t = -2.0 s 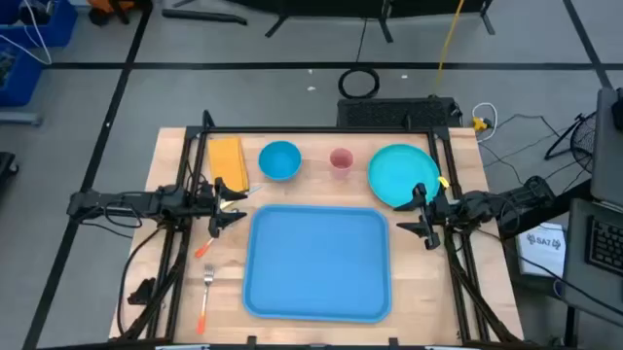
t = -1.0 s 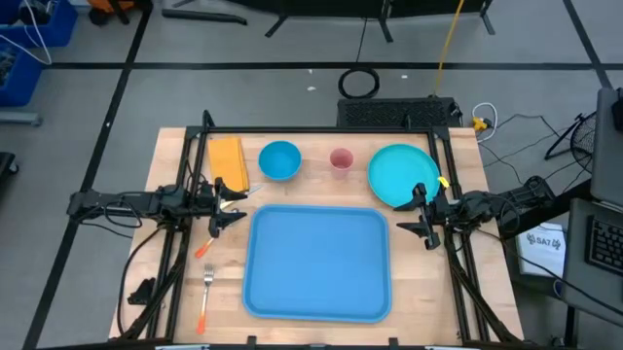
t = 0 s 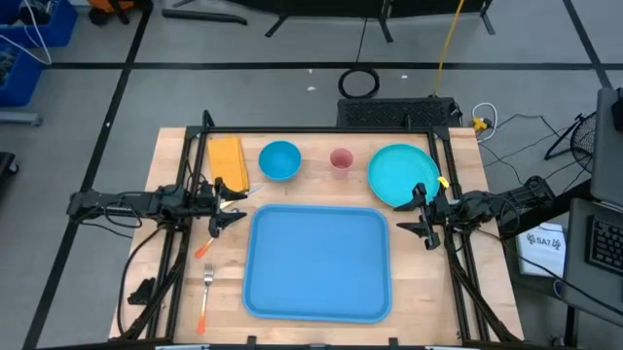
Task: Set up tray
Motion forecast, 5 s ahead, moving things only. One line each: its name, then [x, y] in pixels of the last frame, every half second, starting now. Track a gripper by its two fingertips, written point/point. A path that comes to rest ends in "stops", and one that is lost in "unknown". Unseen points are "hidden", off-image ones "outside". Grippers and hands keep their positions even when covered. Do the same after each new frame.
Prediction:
robot's left gripper: [248, 197]/[247, 214] [248, 197]/[247, 214] [248, 197]/[247, 214] [248, 197]/[247, 214] [245, 187]/[247, 203] [234, 168]/[243, 181] stops
robot's right gripper: [394, 226]/[392, 213] [394, 226]/[392, 213] [394, 226]/[392, 213] [395, 224]/[393, 211] [396, 224]/[393, 211] [397, 223]/[394, 210] [397, 188]/[402, 179] [399, 174]/[406, 165] [371, 158]/[379, 151] [355, 147]/[362, 140] [348, 148]/[355, 140]

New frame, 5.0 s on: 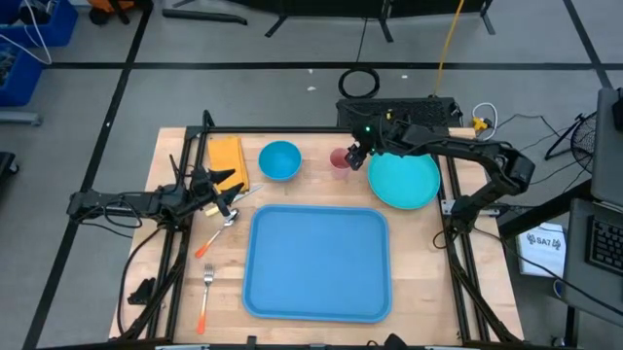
pink cup: [341, 163] [341, 163] [341, 163] [342, 164] [343, 165] [347, 180] [351, 205] [356, 224] [362, 220] [366, 217] [367, 218]
robot's right gripper: [348, 148]/[355, 140] [344, 155]/[353, 142] [348, 154]/[358, 143] [347, 159]/[357, 148] [348, 153]/[351, 151] [340, 152]/[340, 152] [343, 198]/[343, 198] [361, 210]/[361, 210] [367, 197]/[367, 197] [370, 203]/[370, 203] [371, 203]/[371, 203]

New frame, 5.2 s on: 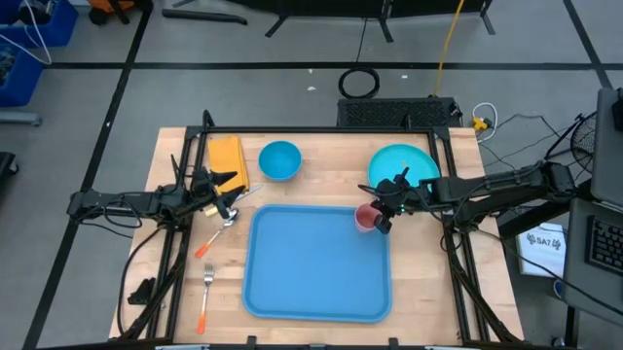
teal plate: [403, 176] [403, 176] [403, 176] [403, 176] [403, 176] [404, 176] [409, 175] [406, 171] [386, 158] [349, 167] [324, 202]
robot's right gripper: [371, 204]/[371, 204] [369, 206]/[371, 204] [369, 204]/[373, 196] [378, 188]/[383, 180] [408, 205]/[413, 198] [400, 212]/[406, 205] [394, 215]/[400, 208] [393, 206]/[393, 206] [375, 185]/[375, 185] [347, 192]/[347, 192] [325, 243]/[325, 243]

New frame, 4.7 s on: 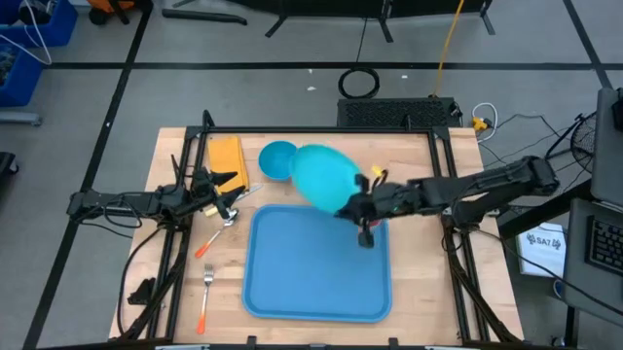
teal plate: [327, 179] [322, 221] [326, 249] [341, 261] [351, 268] [348, 272] stops
robot's left gripper: [238, 173]/[245, 187] [238, 173]/[245, 187] [238, 173]/[245, 187] [238, 173]/[245, 187] [238, 174]/[245, 187] [239, 175]/[246, 188] [240, 176]/[246, 189] [240, 176]/[248, 182] [243, 164]/[254, 166] [248, 164]/[260, 162] [259, 160]/[269, 159]
robot's right gripper: [335, 215]/[335, 215] [323, 261]/[323, 261] [333, 295]/[333, 295] [351, 307]/[351, 307] [353, 307]/[353, 305] [349, 311]/[349, 303] [313, 275]/[313, 266] [315, 208]/[316, 199] [339, 177]/[341, 169] [344, 178]/[347, 170] [344, 178]/[347, 170]

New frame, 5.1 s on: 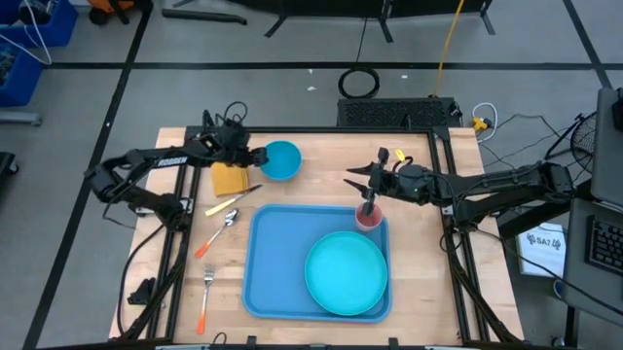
blue bowl: [279, 160] [284, 168] [289, 190] [293, 208] [304, 224] [304, 227] [311, 232] [322, 237] [332, 243] [343, 252] [351, 260]
robot's left gripper: [261, 160]/[269, 160] [267, 162]/[267, 162] [278, 175]/[278, 175] [285, 191]/[286, 191] [300, 203]/[300, 204] [303, 209]/[303, 209] [305, 204]/[305, 204] [307, 200]/[308, 205] [302, 177]/[303, 184] [301, 167]/[302, 176] [296, 180]/[297, 190]
robot's right gripper: [344, 178]/[347, 171] [345, 179]/[347, 172] [343, 199]/[344, 191] [341, 230]/[338, 221] [328, 240]/[325, 232] [327, 243]/[324, 235] [327, 243]/[325, 238] [329, 244]/[329, 244] [344, 271]/[344, 271] [351, 283]/[351, 283] [357, 291]/[357, 291]

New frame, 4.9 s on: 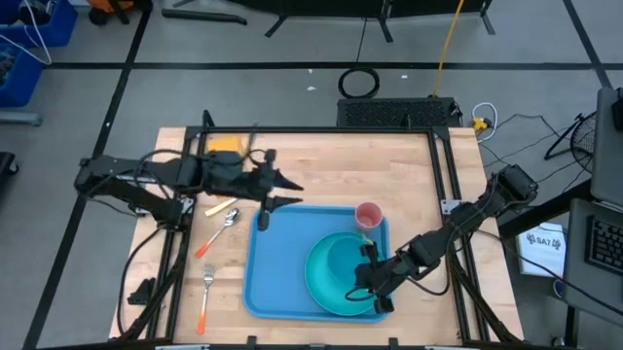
robot's left gripper: [303, 185]/[303, 195] [272, 183]/[273, 192] [256, 181]/[257, 188] [252, 183]/[253, 191] [252, 184]/[253, 192] [252, 184]/[253, 191] [252, 184]/[253, 191] [246, 183]/[247, 190] stops
robot's right gripper: [356, 289]/[356, 289] [359, 289]/[359, 289] [356, 290]/[356, 290] [357, 291]/[356, 289] [354, 296]/[352, 287] [346, 295]/[344, 286] [334, 291]/[331, 282] [365, 258]/[361, 247] [387, 224]/[386, 214] [381, 203]/[382, 194] [386, 184]/[387, 175]

